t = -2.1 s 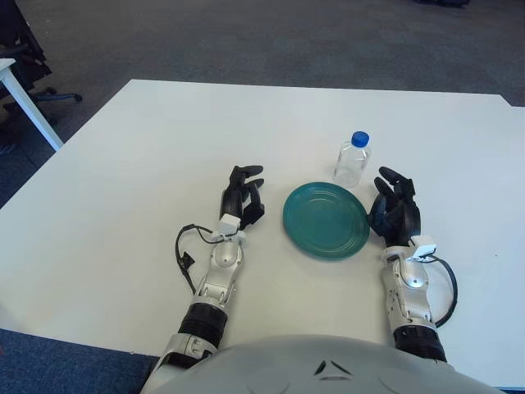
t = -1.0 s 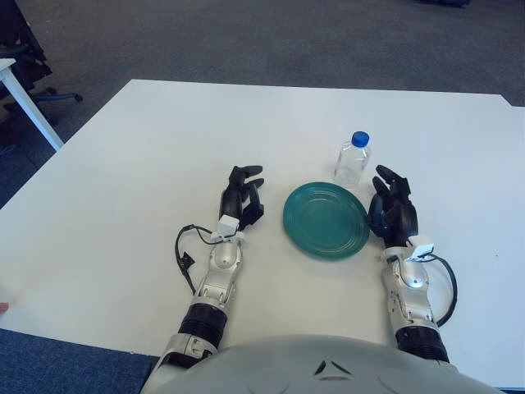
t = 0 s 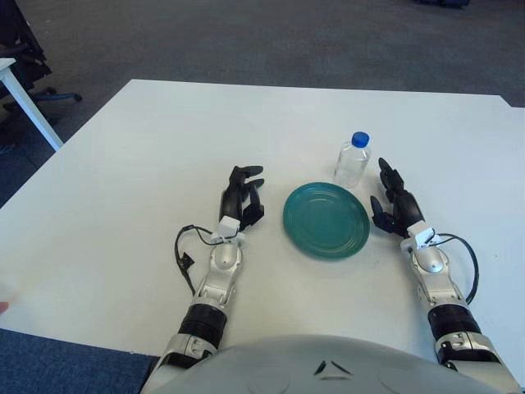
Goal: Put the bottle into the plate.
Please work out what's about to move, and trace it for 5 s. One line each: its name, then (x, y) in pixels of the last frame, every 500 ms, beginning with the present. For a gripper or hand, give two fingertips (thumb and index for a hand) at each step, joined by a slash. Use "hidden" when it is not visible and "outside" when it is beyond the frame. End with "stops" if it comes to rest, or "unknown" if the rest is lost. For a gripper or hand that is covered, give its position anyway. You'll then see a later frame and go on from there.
clear plastic bottle with blue cap: (352, 162) (352, 162) (351, 161) (351, 161) (351, 160) (347, 158) (343, 157) (340, 156) (337, 155) (334, 155) (328, 155)
left robot gripper: (253, 184)/(263, 169) (253, 184)/(263, 169) (254, 184)/(264, 169) (255, 185)/(265, 170) (257, 186)/(266, 171) (261, 187)/(269, 172) (264, 189)/(272, 173) (266, 190)/(273, 174) (267, 191)/(274, 174) (268, 191)/(274, 174) (263, 190)/(269, 172)
right robot gripper: (372, 196)/(380, 158) (365, 199)/(371, 159) (367, 196)/(371, 156) (364, 191)/(371, 154) (359, 184)/(369, 151) (350, 177)/(363, 144) (343, 172)/(357, 138) (338, 168)/(351, 132) (333, 164)/(346, 126) (329, 161)/(342, 123) (320, 160)/(332, 124)

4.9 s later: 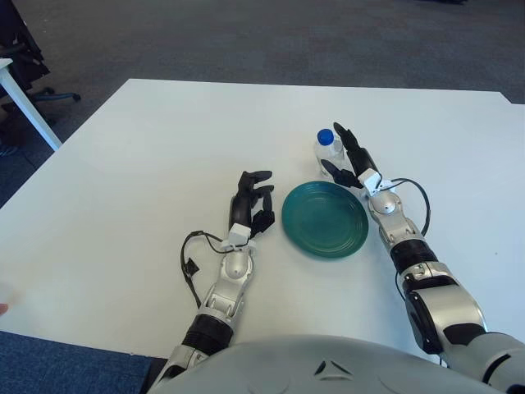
clear plastic bottle with blue cap: (330, 155) (323, 157) (300, 165) (290, 167) stops
left robot gripper: (267, 191)/(272, 173) (250, 184)/(253, 166) (247, 183)/(253, 165) (244, 181)/(251, 165) (243, 180)/(250, 164) (243, 179)/(250, 164) (244, 179)/(251, 163) (243, 179)/(249, 163) (243, 179)/(247, 164) (245, 178)/(246, 168) (247, 179)/(245, 171)
right robot gripper: (322, 160)/(334, 123) (316, 161)/(326, 130) (322, 154)/(330, 146) (329, 149)/(336, 152) (336, 147)/(341, 153) (342, 146)/(344, 153) (349, 147)/(349, 154) (374, 156)/(373, 162) (385, 164)/(383, 169) (385, 171)/(383, 174) (380, 174)/(378, 175)

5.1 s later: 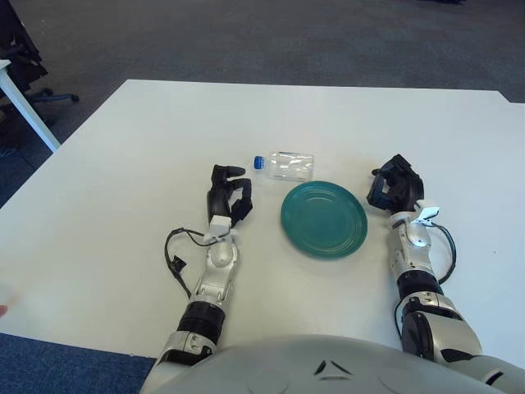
left robot gripper: (247, 180)/(245, 172) (265, 194)/(244, 158) (270, 197)/(241, 138) (272, 170)/(255, 103) (282, 153)/(276, 86) (294, 154)/(296, 92) (305, 164)/(310, 106) (310, 171)/(316, 119) (309, 175)/(314, 128) (306, 179)/(310, 134) (305, 180)/(308, 138)
right robot gripper: (379, 175)/(377, 175) (376, 176)/(375, 175) (370, 176)/(368, 168) (367, 175)/(367, 166) (367, 175)/(367, 166) (367, 176)/(367, 166) (365, 176)/(367, 166) (363, 176)/(365, 167) (363, 176)/(367, 167) stops

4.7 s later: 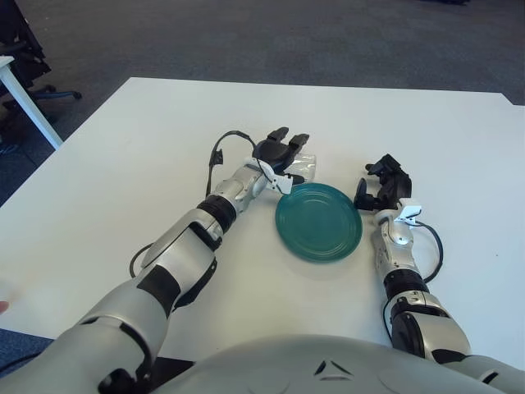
clear plastic bottle with blue cap: (288, 167) (289, 166) (290, 165) (289, 167) (288, 168) (287, 168) (285, 165) (287, 163) (296, 148) (300, 152) (300, 172)
left robot gripper: (304, 180)/(308, 135) (305, 181)/(307, 139) (305, 181)/(305, 146) (302, 179)/(302, 151) (299, 178)/(300, 154) (299, 178)/(300, 154) (297, 177)/(297, 151) (299, 176)/(299, 149) (305, 164)/(306, 136) (307, 169)/(310, 139) (305, 189)/(311, 159)
right robot gripper: (363, 179)/(367, 168) (363, 181)/(366, 171) (365, 183)/(368, 174) (367, 183)/(371, 175) stops

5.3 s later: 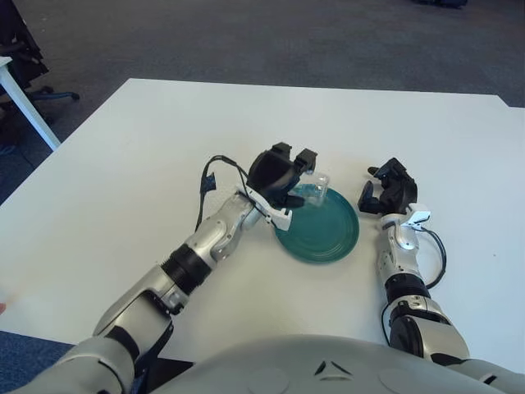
clear plastic bottle with blue cap: (300, 185) (294, 199) (301, 208) (304, 212) (307, 217) (308, 219) (310, 214) stops
left robot gripper: (304, 201)/(311, 171) (299, 218)/(306, 185) (307, 226)/(313, 194) (308, 230)/(315, 198) (310, 235)/(318, 203) (311, 236)/(320, 206) (315, 235)/(322, 199) (314, 235)/(327, 183) (311, 227)/(324, 172) (307, 207)/(315, 164) (287, 185)/(296, 159)

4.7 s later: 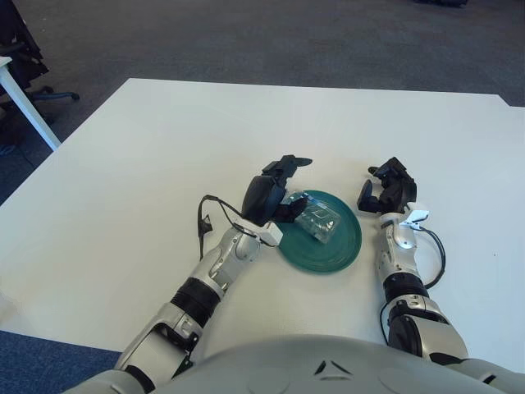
left robot gripper: (306, 198)/(312, 161) (274, 176)/(286, 158) (240, 170)/(253, 156) (239, 169)/(250, 157) (245, 170)/(252, 157) (247, 170)/(253, 155) (244, 169)/(250, 154) (235, 168)/(244, 152) (233, 174)/(242, 156) (231, 178)/(240, 160) (232, 179)/(240, 160)
right robot gripper: (368, 181)/(372, 174) (368, 181)/(372, 174) (369, 180)/(372, 174) (370, 180)/(373, 173) (371, 180)/(374, 173) (373, 180)/(374, 173) (374, 175)/(368, 168) (389, 180)/(379, 158) (387, 187)/(378, 157) (387, 193)/(378, 154) (389, 192)/(382, 145)
human hand: outside outside (11, 282)/(0, 259) (19, 277)/(0, 253) (25, 274)/(0, 250) (27, 273)/(0, 250) (27, 273)/(0, 250) (26, 273)/(0, 250) (28, 277)/(0, 253) (27, 283)/(0, 256) (20, 293)/(0, 264)

